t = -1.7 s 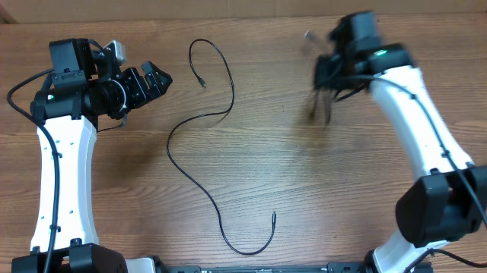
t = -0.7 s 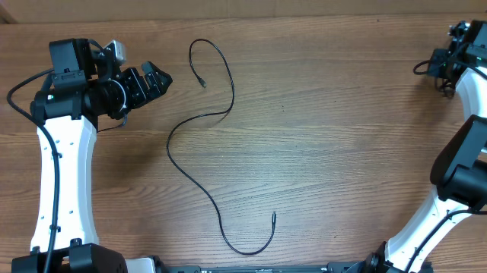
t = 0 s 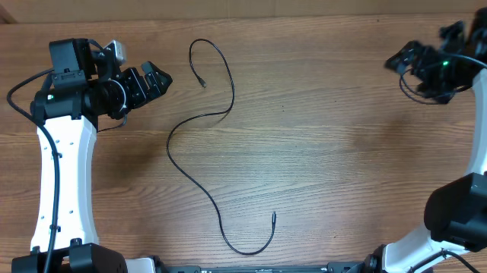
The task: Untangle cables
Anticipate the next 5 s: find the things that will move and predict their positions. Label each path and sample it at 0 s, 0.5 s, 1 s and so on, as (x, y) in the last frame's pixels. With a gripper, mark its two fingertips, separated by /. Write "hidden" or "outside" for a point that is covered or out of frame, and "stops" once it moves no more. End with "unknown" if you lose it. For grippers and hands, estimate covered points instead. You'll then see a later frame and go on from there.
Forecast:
robot's left gripper: (142, 96)/(170, 79) (142, 96)/(170, 79) (142, 96)/(170, 79) (142, 96)/(170, 79) (142, 96)/(170, 79) (141, 95)/(170, 78) (141, 93)/(170, 75) (140, 92)/(169, 75) (118, 109)/(152, 91) (115, 110)/(150, 92) (114, 110)/(149, 92)
robot's right gripper: (386, 67)/(416, 87) (310, 83)/(339, 101) (269, 101)/(303, 115) (277, 107)/(318, 118) (295, 118)/(334, 133) (287, 130)/(322, 145) (287, 129)/(322, 145) (285, 127)/(320, 143) (262, 115)/(290, 138) (207, 115)/(228, 138) (202, 100)/(215, 120)

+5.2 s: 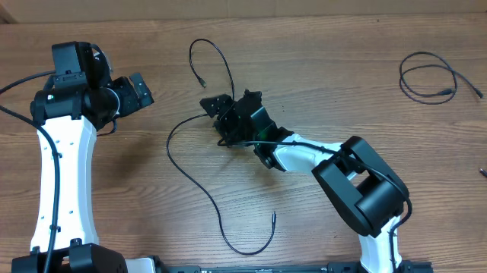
long black cable: (212, 147) (213, 146) (213, 146) (213, 146) (213, 146) (215, 145) (216, 144) (223, 152) (288, 122) (336, 86) (341, 60)
robot's right gripper: (204, 103)/(216, 121) (211, 114)/(211, 114) (223, 114)/(235, 129) (194, 111)/(209, 132) (200, 95)/(210, 112) (201, 98)/(208, 107) (204, 101)/(207, 104) (213, 122)/(213, 122) (285, 67)/(285, 67) (323, 46)/(323, 46) outside

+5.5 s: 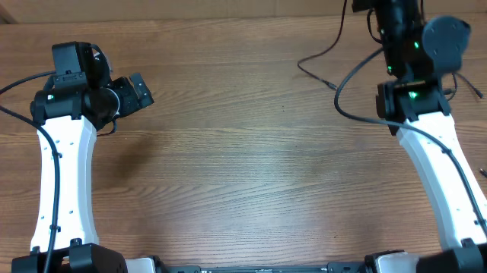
long black cable: (346, 34) (322, 59) (303, 79) (306, 79) (306, 79) (305, 80) (307, 78) (314, 73) (342, 58) (316, 95) (311, 104)
robot's right gripper: outside (312, 32)/(312, 32) (302, 50)/(335, 49) (268, 90)/(299, 93) (224, 134)/(251, 121) (228, 133)/(240, 124) (239, 134)/(239, 134) (264, 76)/(264, 76) (342, 31)/(342, 31) (348, 50)/(365, 55) (328, 62)/(359, 75)

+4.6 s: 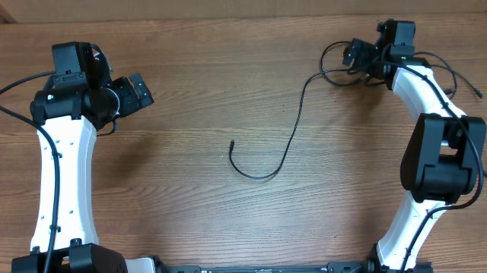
long black cable: (311, 102) (311, 105) (311, 105) (311, 105) (311, 105) (311, 105) (311, 105) (311, 105) (310, 106) (307, 79) (344, 32)
robot's right gripper: (346, 53)/(375, 63) (316, 68)/(346, 83) (274, 103)/(301, 127) (261, 110)/(286, 135) (265, 115)/(288, 142) (269, 122)/(290, 149) (280, 144)/(303, 169) (264, 168)/(279, 183) (278, 181)/(278, 181) (278, 113)/(278, 113) (327, 30)/(327, 30)

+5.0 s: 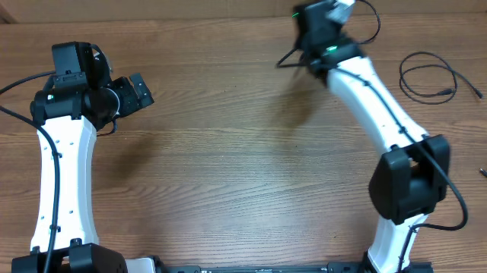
long black cable: (344, 32) (342, 38) (340, 43) (342, 43) (343, 47) (341, 48) (337, 51) (342, 66) stops
robot's right gripper: (327, 30)/(327, 30) (376, 19)/(376, 19) (344, 53)/(360, 61) (342, 29)/(372, 40) (361, 16)/(391, 28) (362, 33)/(370, 36) (365, 49)/(365, 49) (372, 64)/(372, 64) (378, 44)/(413, 62) (391, 69)/(433, 91) (389, 116)/(433, 133)

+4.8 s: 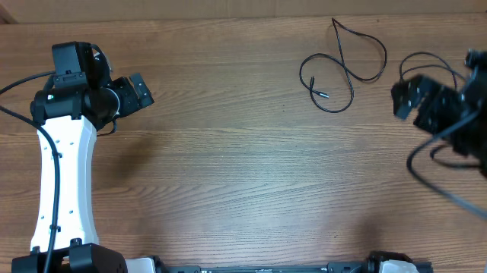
robot's right gripper: (396, 93)/(440, 112) (381, 142)/(422, 155) (371, 155)/(410, 170) (371, 155)/(410, 170) (358, 132)/(394, 140) (346, 136)/(382, 132) (348, 150)/(383, 142) (349, 151)/(384, 145) (353, 150)/(387, 150) (354, 151)/(389, 153) (353, 152)/(391, 152)

